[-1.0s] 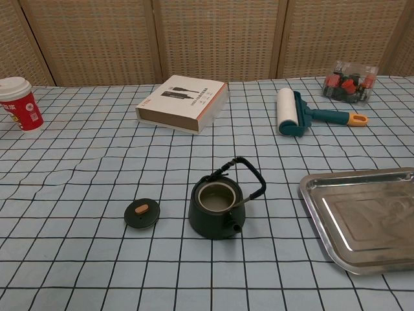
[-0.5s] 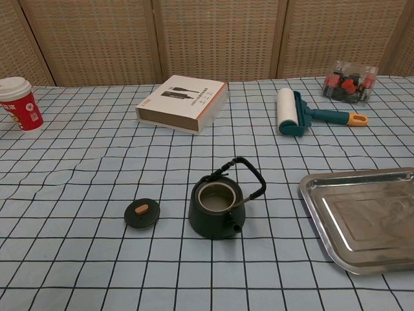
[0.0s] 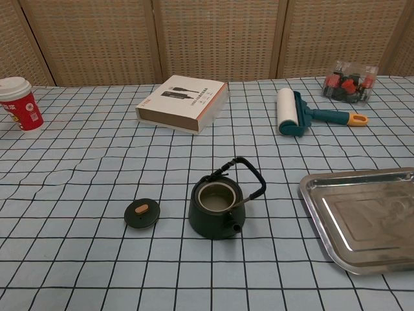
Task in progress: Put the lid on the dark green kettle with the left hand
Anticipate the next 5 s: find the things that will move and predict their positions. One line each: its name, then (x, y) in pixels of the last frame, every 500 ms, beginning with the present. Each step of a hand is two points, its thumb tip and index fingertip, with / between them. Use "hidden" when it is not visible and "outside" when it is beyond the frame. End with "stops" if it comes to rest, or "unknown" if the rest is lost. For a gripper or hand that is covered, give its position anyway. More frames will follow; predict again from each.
dark green lid with wooden knob: (142, 214) (142, 214) (142, 214) (143, 214) (143, 214) (144, 210) (157, 182) (198, 176) (219, 188) (217, 189) (217, 196)
left robot hand: outside (38, 208)/(78, 157) (83, 218)/(119, 172) (118, 224)/(151, 184) (130, 229)/(159, 195) (134, 227)/(159, 197) (146, 200)/(173, 167) (186, 194)/(213, 163) (204, 203)/(234, 175) (203, 203)/(232, 174) (202, 205)/(243, 165)

